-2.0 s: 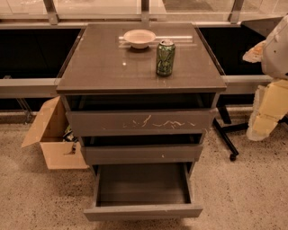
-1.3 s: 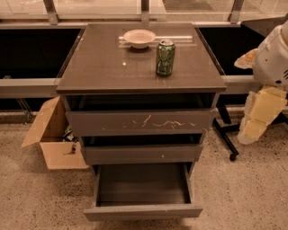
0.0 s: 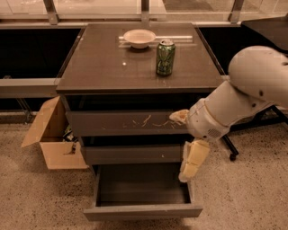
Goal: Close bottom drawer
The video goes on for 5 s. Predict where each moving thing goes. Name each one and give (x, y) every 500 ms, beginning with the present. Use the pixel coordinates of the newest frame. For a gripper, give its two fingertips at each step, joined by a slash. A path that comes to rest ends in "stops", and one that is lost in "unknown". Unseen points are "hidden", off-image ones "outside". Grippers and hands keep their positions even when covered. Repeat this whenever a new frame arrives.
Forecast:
robot gripper: (170, 117)/(182, 180) (169, 123)/(181, 186) (162, 140)/(176, 199) (153, 162)/(169, 219) (149, 175)/(164, 228) (148, 182)/(163, 228) (148, 192)/(164, 228) (146, 202)/(162, 228) (146, 216)/(157, 228) (148, 228)/(152, 228) (150, 228)/(153, 228)

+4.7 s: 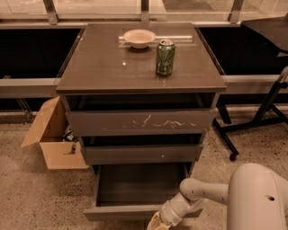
gray bottom drawer: (143, 190) (143, 190) (143, 190) (143, 190) (143, 190) (143, 189) (143, 182) (143, 177) stops
robot gripper: (148, 228)/(151, 228) (151, 228)/(154, 228) (156, 228)/(159, 228) (163, 224)/(165, 227) (165, 220)/(168, 227) (166, 214)/(169, 228) (167, 206)/(172, 228) (168, 201)/(174, 228) (167, 203)/(171, 222) (167, 203)/(170, 210) (168, 200)/(170, 203)

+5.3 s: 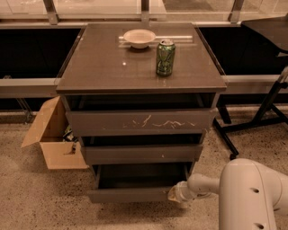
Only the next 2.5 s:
gray bottom drawer: (143, 176) (143, 172) (142, 169) (142, 167) (142, 164) (142, 162)
robot gripper: (168, 196)/(170, 199) (169, 190)/(171, 192) (168, 185)/(169, 193) (169, 180)/(169, 198) (173, 177)/(174, 205) (176, 174)/(176, 210)

